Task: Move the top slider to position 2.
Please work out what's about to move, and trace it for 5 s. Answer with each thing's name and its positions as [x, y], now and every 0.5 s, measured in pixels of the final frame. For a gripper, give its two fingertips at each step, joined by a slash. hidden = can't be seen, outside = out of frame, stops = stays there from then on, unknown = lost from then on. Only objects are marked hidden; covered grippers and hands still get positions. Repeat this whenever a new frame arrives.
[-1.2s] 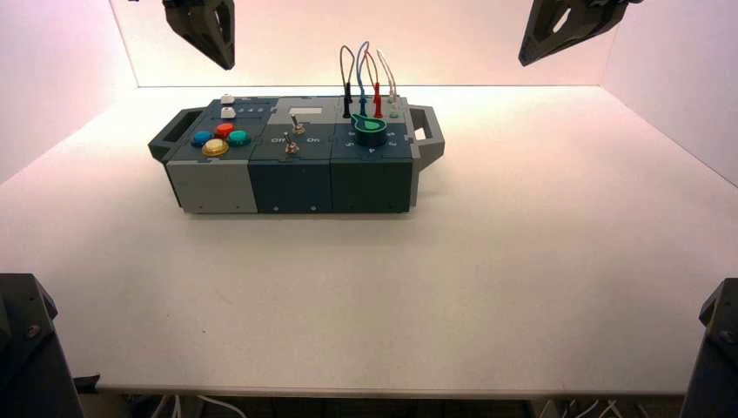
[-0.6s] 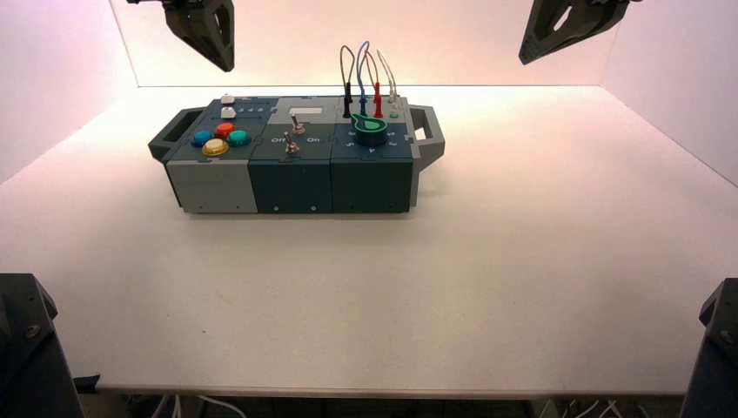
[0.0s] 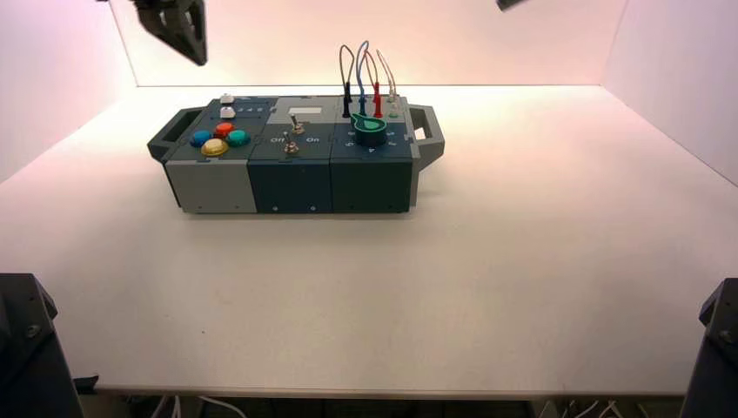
robot's left gripper: [199, 52]/[199, 52] [196, 55]/[196, 55] [206, 68]/[206, 68] [218, 76]/[218, 76] [214, 76]/[214, 76] [219, 87]/[219, 87] [220, 87]/[220, 87] [219, 88]/[219, 88] [210, 87]/[210, 87] [221, 85]/[221, 85] [226, 89]/[226, 89]

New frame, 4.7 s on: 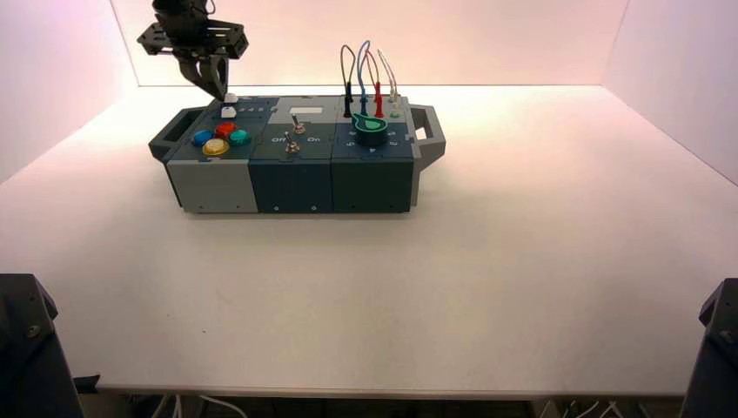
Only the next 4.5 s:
robot's left gripper: [225, 88]/[225, 88] [226, 89]/[226, 89] [227, 89]/[227, 89] [230, 90]/[230, 90] [229, 85]/[229, 85] [228, 61]/[228, 61] [246, 72]/[246, 72] [248, 82]/[248, 82] [247, 65]/[247, 65] [233, 46]/[233, 46]

